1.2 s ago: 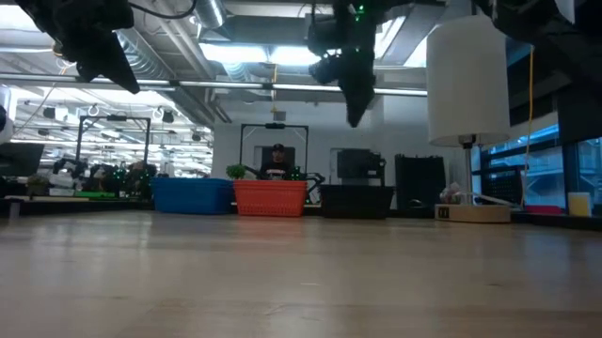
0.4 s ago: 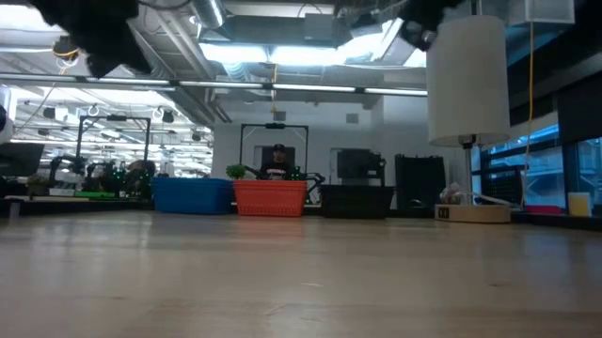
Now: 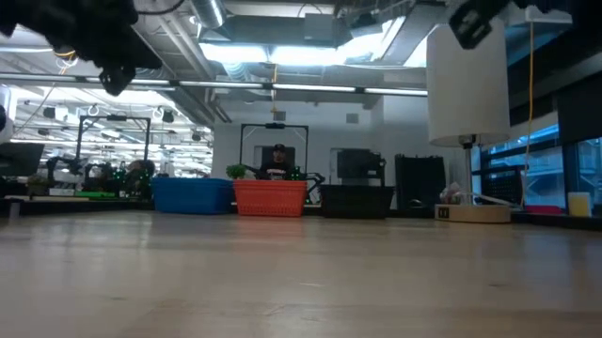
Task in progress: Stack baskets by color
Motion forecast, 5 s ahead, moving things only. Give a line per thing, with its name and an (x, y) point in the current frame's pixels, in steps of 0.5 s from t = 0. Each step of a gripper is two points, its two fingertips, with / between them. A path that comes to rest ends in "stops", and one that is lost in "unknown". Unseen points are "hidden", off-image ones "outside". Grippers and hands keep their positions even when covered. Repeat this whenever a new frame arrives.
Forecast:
robot's left gripper: (161, 62)/(161, 62) (133, 34)/(133, 34) (132, 33)/(132, 33) (132, 37)/(132, 37) (131, 39)/(131, 39) (128, 64)/(128, 64) (129, 87)/(129, 87) stops
robot's right gripper: outside outside outside/(512, 13) (526, 28)/(499, 48) (520, 51)/(499, 68) (512, 62)/(493, 77) stops

